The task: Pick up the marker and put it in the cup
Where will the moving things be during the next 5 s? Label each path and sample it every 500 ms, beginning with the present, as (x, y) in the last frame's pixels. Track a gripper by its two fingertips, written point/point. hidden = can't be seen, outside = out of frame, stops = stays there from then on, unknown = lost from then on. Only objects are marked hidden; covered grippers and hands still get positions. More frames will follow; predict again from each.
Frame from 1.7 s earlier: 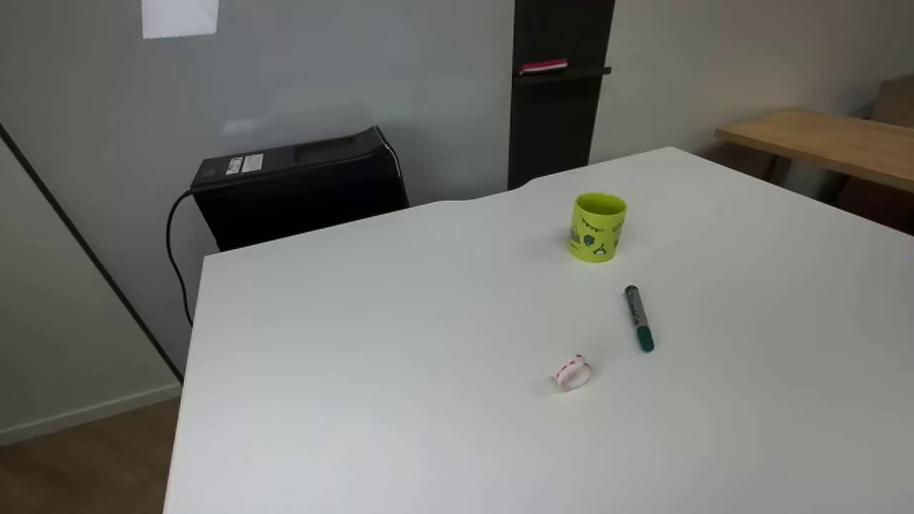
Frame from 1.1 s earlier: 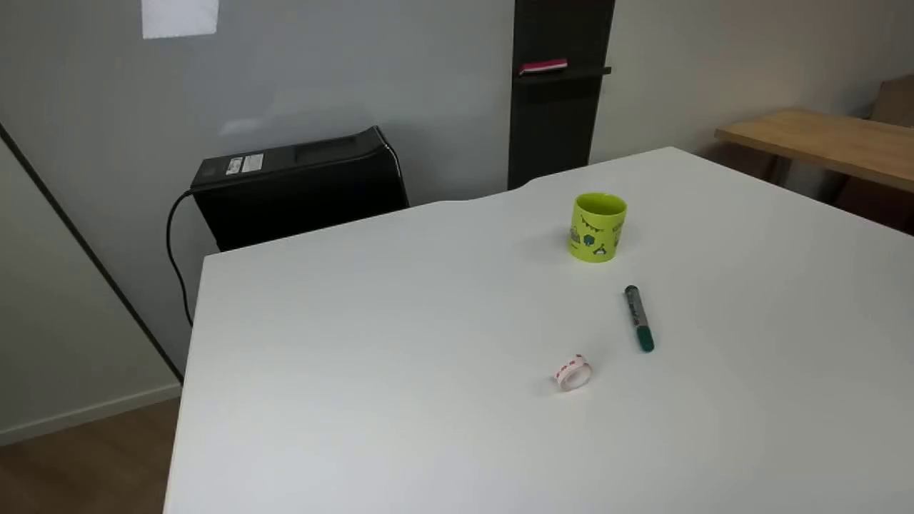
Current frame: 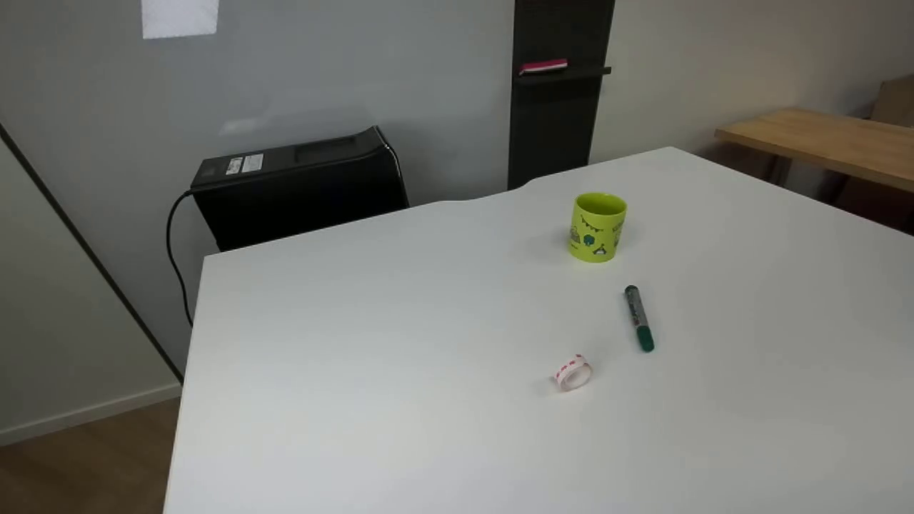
gripper: outside outside/(870, 99) outside/(823, 163) (900, 221)/(786, 212) (806, 233)/(714, 225) (740, 269)/(657, 263) (708, 293)/(633, 283) (677, 321)/(605, 307) (680, 332)/(609, 318) (697, 338)/(626, 325) (706, 348)/(636, 335)

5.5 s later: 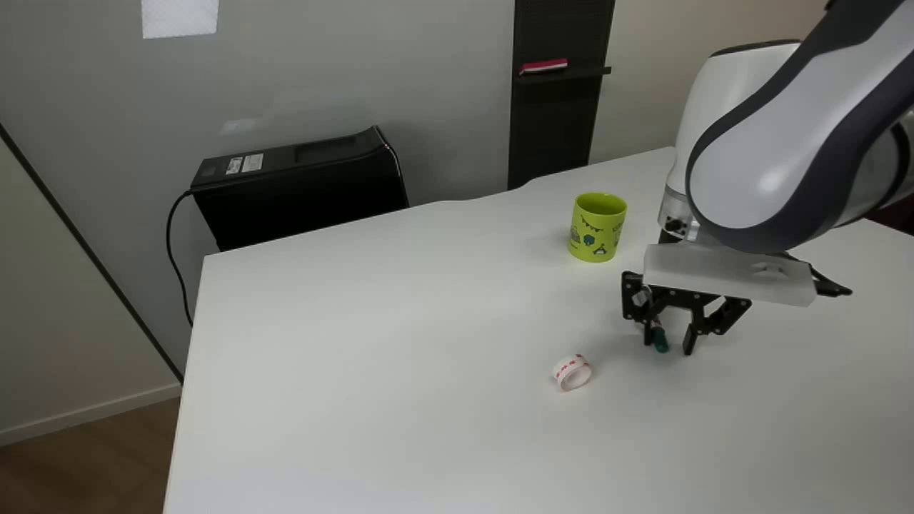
green-capped marker: (650, 318) (667, 304) (681, 280) (705, 241) (729, 202) (738, 176) (715, 177) (692, 178) (679, 178) (672, 177) (671, 177)
gripper: (683, 348)/(649, 342) (678, 332)/(669, 330) (691, 298)/(682, 296) (712, 253)/(701, 250) (748, 205)/(737, 202) (757, 189)/(746, 186) (729, 196)/(720, 193) (700, 189)/(692, 187) (683, 187)/(675, 185) stops

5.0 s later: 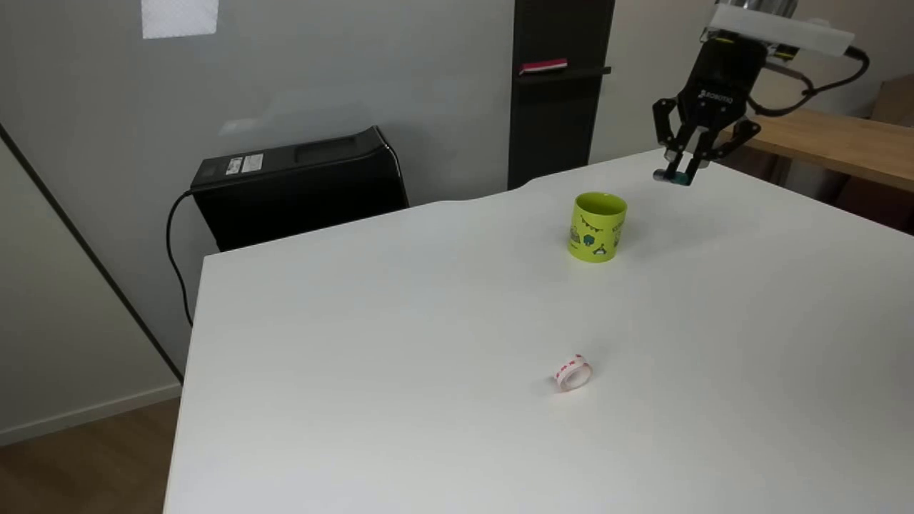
green-capped marker: (671, 177) (673, 176) (673, 176) (673, 176) (673, 176) (673, 178) (671, 185) (655, 190) (624, 193) (607, 204) (601, 211)
gripper: (680, 185)/(673, 182) (683, 184)/(676, 181) (683, 183)/(676, 180) (683, 183)/(676, 180) (683, 183)/(676, 180) (684, 184)/(676, 182) (683, 194)/(676, 192) (668, 194)/(661, 192) (635, 201)/(628, 199) (616, 212)/(609, 210) (624, 213)/(591, 202)

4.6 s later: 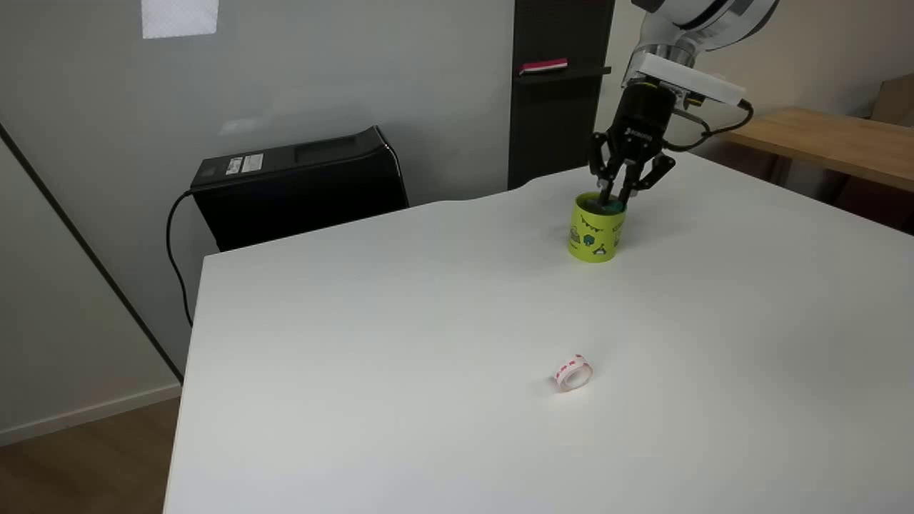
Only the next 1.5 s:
green-capped marker: (604, 206) (600, 213) (595, 220) (593, 224)
gripper: (615, 213)/(605, 210) (627, 212)/(588, 200) (624, 200)/(574, 190) (594, 193)/(544, 194)

